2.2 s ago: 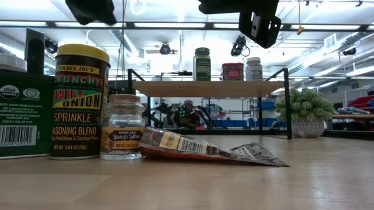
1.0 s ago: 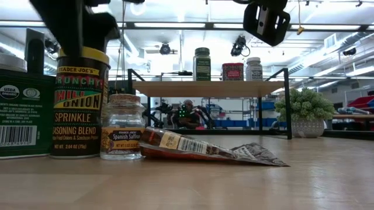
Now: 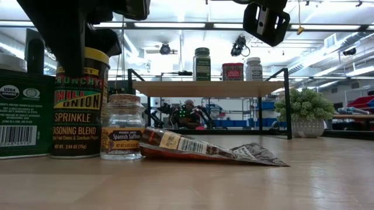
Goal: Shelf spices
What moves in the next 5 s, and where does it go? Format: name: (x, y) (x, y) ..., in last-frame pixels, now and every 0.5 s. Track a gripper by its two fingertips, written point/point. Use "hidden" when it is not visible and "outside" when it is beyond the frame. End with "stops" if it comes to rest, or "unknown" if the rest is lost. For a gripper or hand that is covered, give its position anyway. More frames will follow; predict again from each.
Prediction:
chili onion seasoning jar with yellow lid: (80, 102) (82, 103) (82, 100) (89, 71) (108, 41) (127, 52) (145, 63) (155, 71) (155, 71) (161, 69) (157, 69)
robot's left gripper: (102, 95)/(81, 80) (100, 95)/(83, 85) (102, 88)/(89, 76) (98, 78)/(79, 62) (135, 15)/outside (159, 32)/(155, 25) (160, 56)/(159, 53) (156, 69)/(156, 67) (156, 69)/(156, 67) (160, 67)/(160, 63) (154, 69)/(155, 66)

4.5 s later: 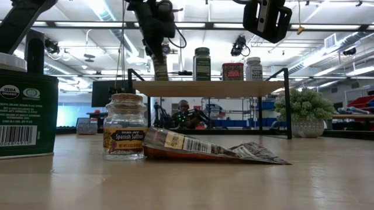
bagel seasoning jar with white lid: (6, 105) (6, 105) (6, 105) (6, 105) (6, 105) (6, 105) (6, 105) (6, 105) (6, 105) (6, 105) (22, 106)
robot's left gripper: (160, 67)/(160, 63) (154, 69)/(155, 66) (154, 69)/(154, 65) (154, 70)/(154, 64) (152, 69)/(152, 63) (151, 49)/(154, 40) (147, 14)/outside (114, 23)/(106, 3) (46, 62)/(14, 45) outside (21, 134)/outside

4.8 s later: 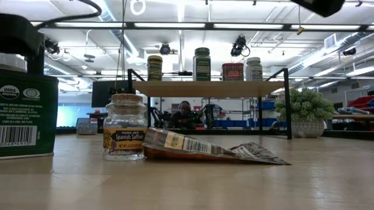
green black pepper tin: (15, 114) (31, 114) (47, 114) (60, 114) stops
bagel seasoning jar with white lid: (6, 105) (46, 107) (86, 108) (119, 110) (119, 110) (119, 110) (132, 111) (149, 113) (162, 114) stops
robot's left gripper: outside (81, 131)/(62, 118) (156, 102)/(160, 80) (143, 82)/(143, 66) (106, 77)/(101, 68) (97, 98)/(87, 92) (103, 100)/(94, 90) (104, 110)/(94, 105) (103, 112)/(91, 106) (96, 116)/(75, 110) (74, 124)/(31, 114)
robot's right gripper: outside outside outside outside outside (85, 2)/(85, 2) (101, 77)/(101, 77) (176, 103)/(176, 103) (183, 88)/(184, 88) (205, 98)/(206, 98) (217, 104)/(217, 104)

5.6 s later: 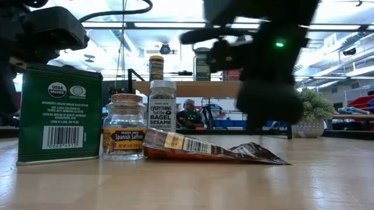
green spice bottle: (202, 66) (202, 66) (202, 66) (202, 66) (202, 66) (202, 66) (202, 66) (202, 66) (200, 66) (194, 66) (188, 66)
robot's left gripper: (69, 123)/(11, 115) (71, 121)/(12, 112) (72, 120)/(12, 111) (74, 119)/(11, 112) (85, 115)/(32, 114) (86, 114)/(32, 115) (86, 114)/(32, 115) (87, 114)/(32, 116) (89, 112)/(35, 115) stops
robot's right gripper: (250, 132)/(250, 132) (279, 69)/(279, 69) (299, 82)/(299, 83) (292, 79)/(292, 80) (264, 68)/(264, 69) (235, 65)/(235, 65) (208, 46)/(208, 46) (216, 58)/(216, 58) (207, 65)/(207, 65) (201, 64)/(201, 64) (194, 56)/(194, 56)

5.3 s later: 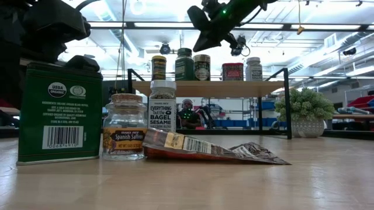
robot's right gripper: (193, 51)/(193, 51) (191, 66)/(191, 66) (186, 58)/(186, 58) (186, 60)/(186, 60) (187, 57)/(187, 57) (198, 33)/(198, 33) (190, 43)/(191, 44) (174, 59)/(181, 68) (152, 59)/(160, 68) (159, 93)/(163, 95) (160, 97)/(164, 100)

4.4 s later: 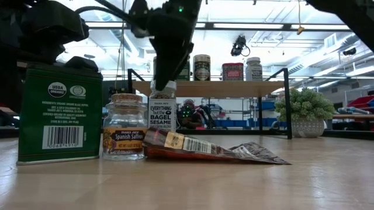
bagel seasoning jar with white lid: (162, 114) (164, 115) (176, 112) (211, 53) (233, 12) (266, 35) (268, 59) (266, 65) stops
robot's right gripper: (159, 89)/(164, 91) (160, 97)/(165, 100) (171, 97)/(174, 100) (208, 43)/(207, 51) outside/(235, 3) (273, 29)/(270, 35) (268, 49)/(263, 52) (268, 57)/(262, 60) stops

